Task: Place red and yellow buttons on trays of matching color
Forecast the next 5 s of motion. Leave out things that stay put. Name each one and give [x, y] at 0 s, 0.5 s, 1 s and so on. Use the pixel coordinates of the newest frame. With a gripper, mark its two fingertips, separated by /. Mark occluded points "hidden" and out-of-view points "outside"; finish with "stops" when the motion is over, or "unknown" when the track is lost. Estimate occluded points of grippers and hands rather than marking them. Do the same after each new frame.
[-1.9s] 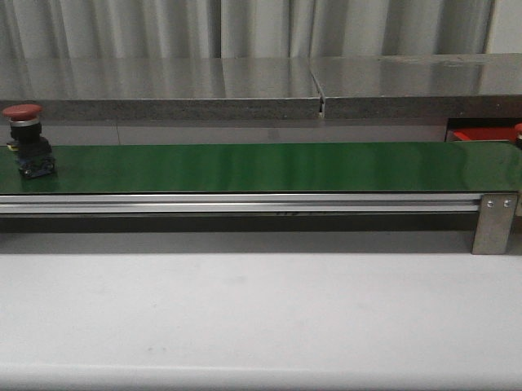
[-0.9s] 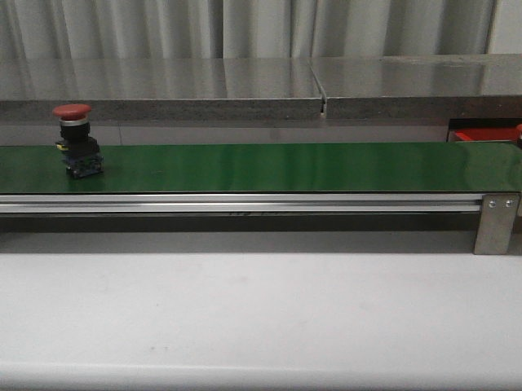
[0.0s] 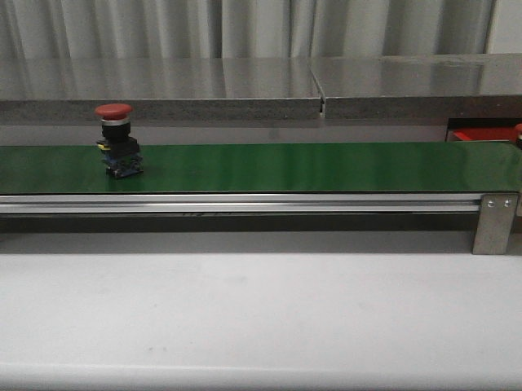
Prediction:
red mushroom push button: [119, 141] [143, 141] [166, 141] [189, 141] [213, 141] [236, 140] [259, 140] [283, 140] [308, 139] [329, 139] [353, 139]
yellow mushroom push button: hidden hidden hidden hidden [1, 159] [8, 146] [25, 143] [47, 143] [70, 143] [91, 142] [115, 142]
robot's right gripper: outside outside outside outside outside outside outside outside outside [477, 4]/outside [378, 51]/[436, 51]

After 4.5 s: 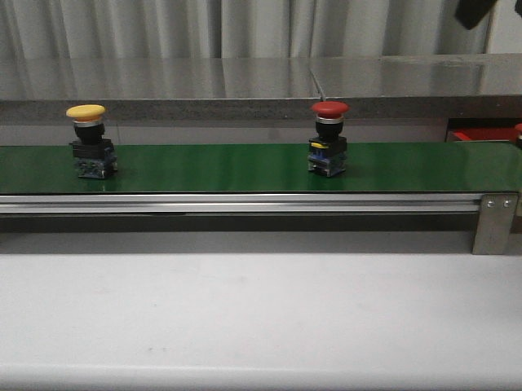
red mushroom push button: [329, 139] [353, 139] [377, 139] [396, 139] hidden hidden hidden hidden hidden hidden hidden
yellow mushroom push button: [91, 142] [115, 142] [139, 142] [162, 142] [185, 141] [209, 141] [234, 140] [257, 140] [281, 140] [306, 140] [331, 140]
robot's right gripper: [477, 4]/outside [378, 51]/[436, 51] [357, 98]/[412, 99] [380, 125]/[411, 123] [481, 49]/[514, 48] outside outside outside outside outside outside

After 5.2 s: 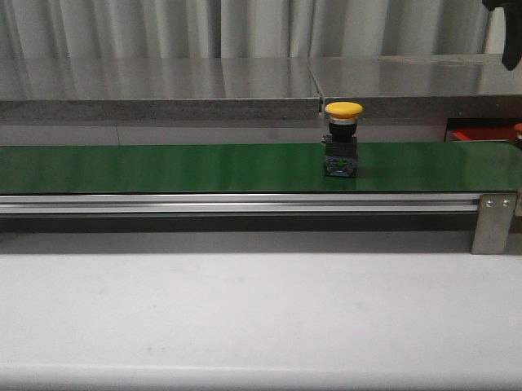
yellow mushroom push button: [342, 139] [365, 139] [387, 139] [408, 138] [419, 138] hidden hidden hidden hidden hidden hidden
robot's right gripper: [520, 51]/outside [464, 37]/[519, 33] [413, 70]/[466, 67] [386, 104]/[433, 100] [401, 127]/[428, 123] [491, 69]/outside outside outside outside outside outside

